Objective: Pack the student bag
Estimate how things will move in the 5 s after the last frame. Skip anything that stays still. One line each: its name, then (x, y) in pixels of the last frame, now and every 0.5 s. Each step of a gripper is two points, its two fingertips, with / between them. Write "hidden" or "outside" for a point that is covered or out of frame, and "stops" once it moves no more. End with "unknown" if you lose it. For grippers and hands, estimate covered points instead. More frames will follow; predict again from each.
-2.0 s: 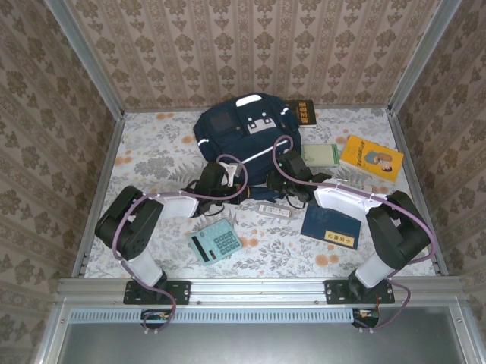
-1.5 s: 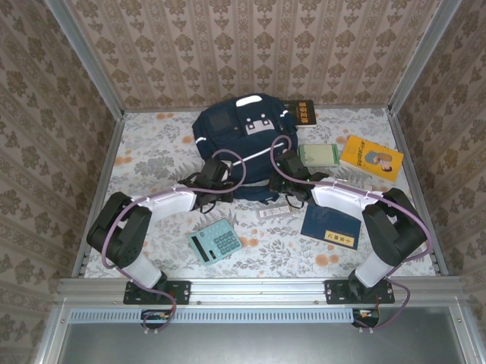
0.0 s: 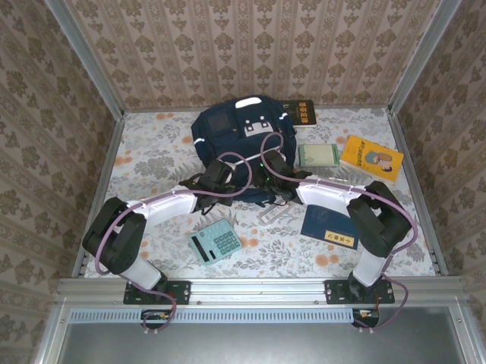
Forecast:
navy backpack: (245, 146) (246, 146) (236, 149) (227, 152) (231, 152) (233, 154) (231, 152) (227, 149) (228, 149) (226, 151) (222, 152)
brown glasses case: hidden hidden hidden (292, 168) (301, 168) (305, 168) stops
robot's left gripper: (228, 191)/(228, 191) (223, 189)/(223, 189) (205, 174)/(205, 174) (181, 173)/(181, 173) (198, 179)/(198, 179) (202, 182)/(202, 182) (202, 181)/(202, 181) (201, 179)/(201, 179) (198, 180)/(198, 180) (188, 178)/(188, 178) (176, 180)/(185, 179)
robot's right gripper: (253, 176)/(261, 180) (260, 172)/(260, 172) (268, 166)/(269, 166) (279, 152)/(284, 154) (249, 176)/(259, 179) (253, 187)/(263, 192) (247, 186)/(256, 192) (247, 181)/(248, 182) (256, 166)/(257, 166) (265, 164)/(266, 164) (269, 156)/(280, 160)

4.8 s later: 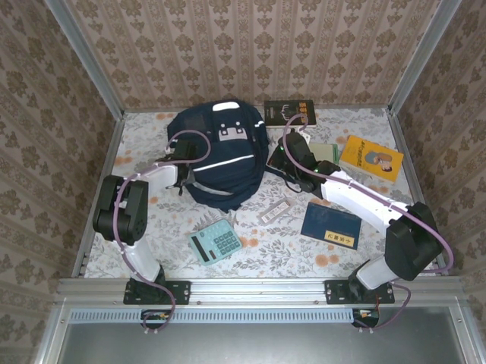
blue book with yellow label: (331, 225) (331, 225) (331, 225) (331, 225) (331, 225) (331, 225) (321, 222) (314, 221) (313, 221) (301, 225) (293, 227)
small clear lead case: (275, 211) (275, 211) (275, 211) (275, 211) hidden hidden (275, 209) (274, 208) (273, 208) (272, 206) (269, 202)
robot's left gripper: (178, 178)/(178, 178) (174, 168)/(193, 166) (217, 165)/(233, 169) (245, 182)/(259, 188) (270, 208)/(282, 216) (281, 222)/(289, 229) (263, 210)/(272, 215) (257, 201)/(267, 206) (256, 201)/(267, 206) (254, 200)/(265, 205) (253, 219)/(262, 223)
robot's right gripper: (277, 153)/(278, 153) (273, 170)/(288, 173) (287, 172)/(309, 177) (310, 176)/(334, 187) (349, 203)/(370, 223) (348, 211)/(366, 233) (329, 210)/(346, 230) (322, 207)/(342, 223) (319, 198)/(342, 211) (297, 213)/(319, 223) (295, 221)/(315, 226)

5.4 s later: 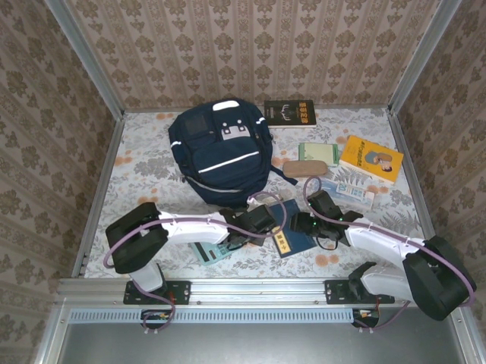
blue book with yellow label: (290, 227) (285, 229) (280, 230) (278, 230) (278, 226) (273, 224) (273, 224) (275, 224) (277, 224) (273, 221) (269, 217)
small clear lead case: (267, 200) (267, 200) (267, 200) (267, 199) (271, 196) (274, 192) (275, 190) (275, 190) (276, 189) (279, 189) (283, 188)
robot's left gripper: (253, 229)/(259, 231) (249, 228)/(255, 230) (249, 232)/(260, 232) (254, 234)/(262, 233) (259, 230)/(261, 229) (256, 225)/(258, 224) stops
robot's right gripper: (293, 224)/(308, 227) (284, 228)/(297, 230) (284, 226)/(298, 228) (284, 227)/(297, 229) (283, 228)/(296, 229) (282, 227)/(291, 229) (281, 229)/(289, 231) (284, 221)/(295, 223) (287, 220)/(300, 222) (286, 221)/(298, 223) (281, 216)/(288, 219)

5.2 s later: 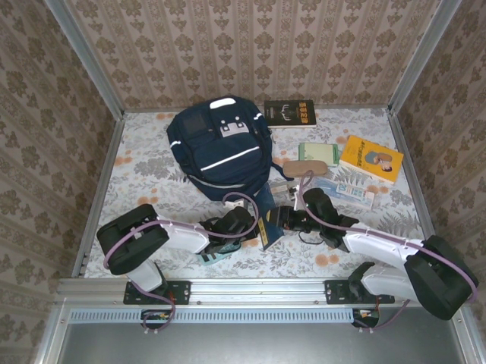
blue book with yellow label: (267, 216) (271, 216) (272, 214) (280, 203) (294, 189) (297, 190) (298, 191) (297, 190) (297, 189) (296, 189) (284, 182)
robot's left gripper: (257, 227)/(257, 227) (256, 228)/(256, 228) (254, 229)/(254, 229) (236, 208)/(246, 208) (223, 183)/(233, 184) (235, 178)/(246, 184) (237, 180)/(244, 187) (238, 177)/(238, 177) (236, 161)/(236, 161) (244, 176)/(244, 176) (242, 152)/(242, 152)
robot's right gripper: (267, 216)/(272, 217) (270, 217)/(278, 218) (274, 216)/(276, 216) (287, 197)/(288, 197) (302, 192)/(304, 192) (302, 195)/(304, 195) (302, 196)/(304, 196) (303, 195)/(305, 195) (303, 192)/(304, 192) (301, 194)/(303, 193) (296, 191)/(297, 192)

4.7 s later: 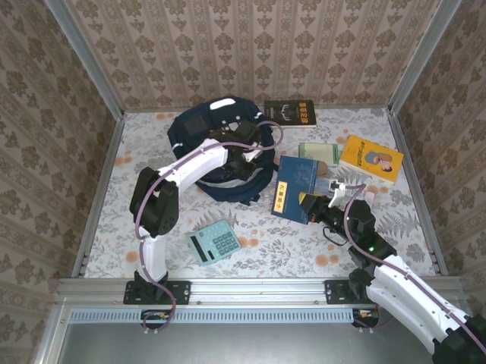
navy backpack: (224, 149) (226, 149) (229, 149) (230, 150) (228, 150) (226, 150) (225, 152) (221, 156) stops
blue book with yellow label: (295, 189) (277, 177) (257, 162) (241, 148) hidden hidden hidden hidden hidden hidden hidden
yellow book: (371, 159) (371, 159) (371, 159) (371, 159) (371, 159) (371, 159) (371, 159) (371, 159) (371, 159) (368, 160) (355, 167)
green notepad: (318, 155) (318, 155) (318, 155) (318, 155) (318, 155) (318, 155) (318, 155) (318, 155) (318, 155) (316, 154) (302, 151)
robot's left gripper: (243, 175)/(243, 175) (239, 140)/(239, 140) (237, 137)/(237, 137) (237, 136)/(237, 136) (235, 133)/(235, 133) (232, 134)/(232, 134) (232, 142)/(232, 142) (226, 166)/(226, 166) (231, 170)/(231, 170) stops
robot's right gripper: (301, 193)/(302, 193) (286, 184)/(288, 185) (247, 154)/(248, 156) (237, 140)/(238, 141) (230, 128)/(236, 138) (237, 136)/(246, 148) (262, 144)/(277, 154) (310, 146)/(332, 159) (357, 146)/(376, 164) (351, 149)/(369, 165) (318, 158)/(336, 175)

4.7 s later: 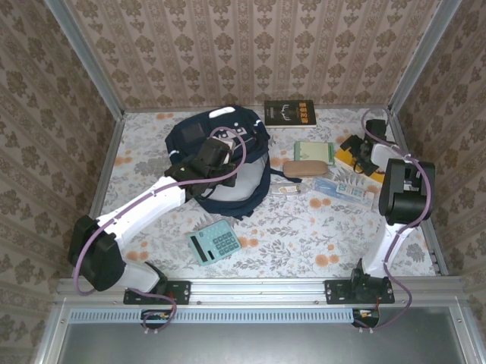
yellow book: (366, 162) (347, 171) (345, 171) (331, 174) (320, 174) (320, 174) (320, 174) (320, 174) (320, 174) (320, 174) (312, 166)
green notepad: (314, 153) (293, 149) (293, 149) (286, 146) (282, 143) (282, 143) (282, 143) (282, 143) (282, 143) (282, 143) (277, 139)
brown glasses case: (305, 168) (299, 170) (299, 170) (288, 168) (283, 164) (283, 164) (283, 164) (283, 164) (282, 162) (282, 161) (276, 156)
clear blue stationery pack: (343, 193) (339, 201) (339, 201) (320, 205) (295, 205) (295, 205) (295, 205) (295, 205) (295, 204) (295, 202) (285, 196)
robot's left gripper: (231, 169)/(231, 169) (231, 170)/(231, 170) (231, 170)/(231, 170) (231, 170)/(231, 170) (230, 169)/(231, 169) (243, 168)/(254, 172) (288, 195)/(292, 197) (298, 195)/(305, 197) (298, 188)/(304, 190) (298, 185)/(302, 186) (288, 179)/(292, 179)
robot's right gripper: (346, 149)/(362, 167) (315, 163)/(334, 179) (338, 160)/(357, 176) (314, 168)/(333, 184) (304, 172)/(325, 187) (326, 175)/(345, 188) (330, 178)/(345, 191) (329, 178)/(344, 191) (325, 179)/(340, 192) (325, 178)/(337, 191) (318, 172)/(325, 182)

